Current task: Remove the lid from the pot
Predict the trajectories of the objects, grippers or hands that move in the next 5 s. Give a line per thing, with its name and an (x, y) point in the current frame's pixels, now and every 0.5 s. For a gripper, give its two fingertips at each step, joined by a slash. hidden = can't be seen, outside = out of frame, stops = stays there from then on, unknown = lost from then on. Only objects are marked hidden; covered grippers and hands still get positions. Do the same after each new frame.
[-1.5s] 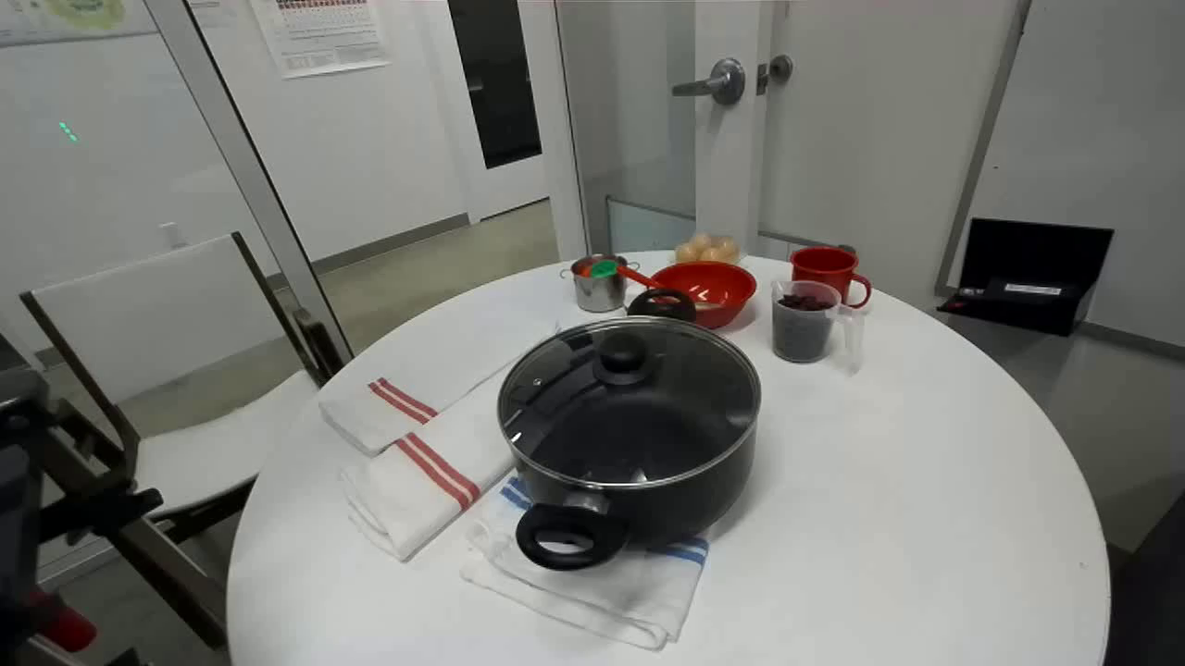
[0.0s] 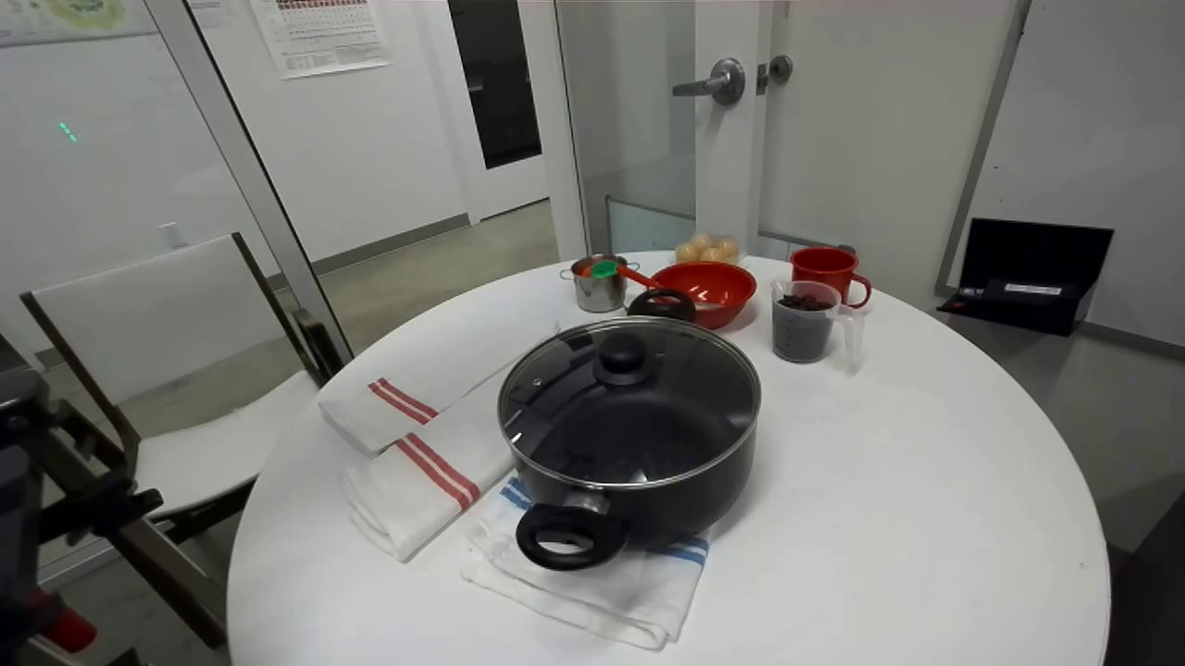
glass lid with black knob: (629, 401) (629, 401) (629, 401) (629, 401) (629, 401) (629, 401) (629, 401) (630, 401) (631, 401) (631, 377) (597, 309)
gripper: outside (464, 91)/(412, 101) (573, 232)/(515, 213) (632, 298)/(574, 267) (638, 345)/(583, 310) (642, 365)/(588, 328) (642, 376)/(589, 339) (634, 375)/(600, 351) (630, 371)/(602, 352) (632, 346)/(603, 328) (599, 268)/(569, 255)

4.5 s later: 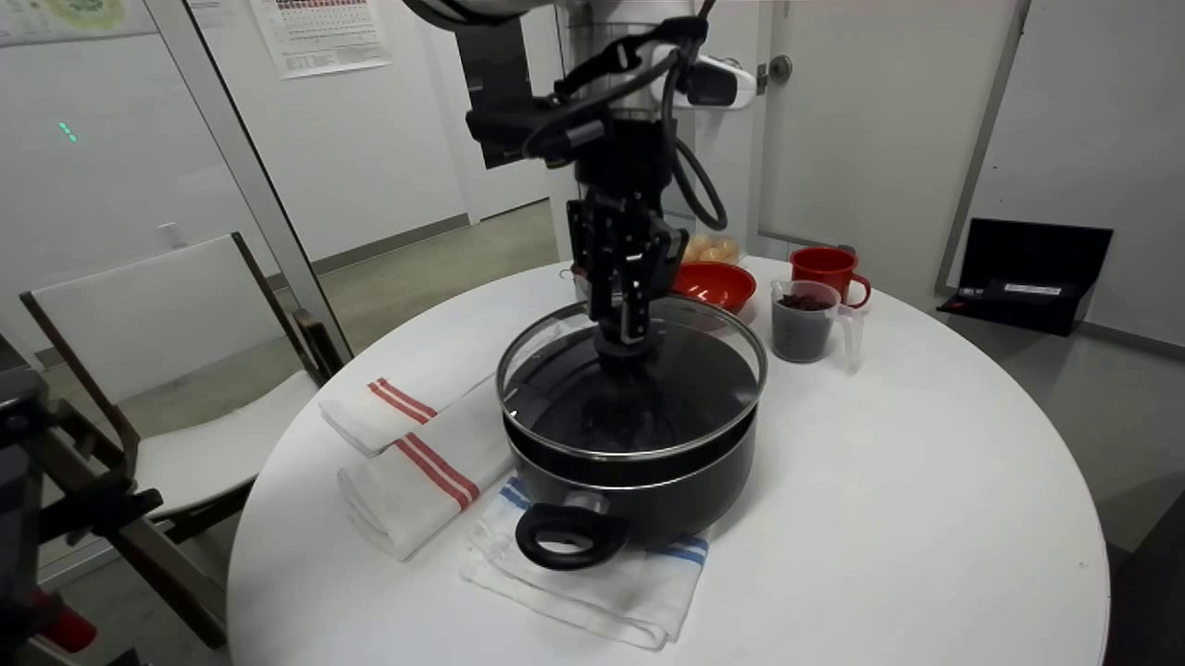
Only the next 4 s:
glass lid with black knob: (631, 376) (595, 304) (511, 261) (469, 274) (481, 305) (495, 337) (509, 361) stops
gripper: (631, 342)/(603, 324) (595, 263)/(565, 250) (516, 225)/(487, 219) (474, 241)/(447, 237) (490, 278)/(463, 273) (505, 313)/(480, 307) (518, 346)/(493, 339) (522, 346)/(494, 338) (540, 332)/(495, 320)

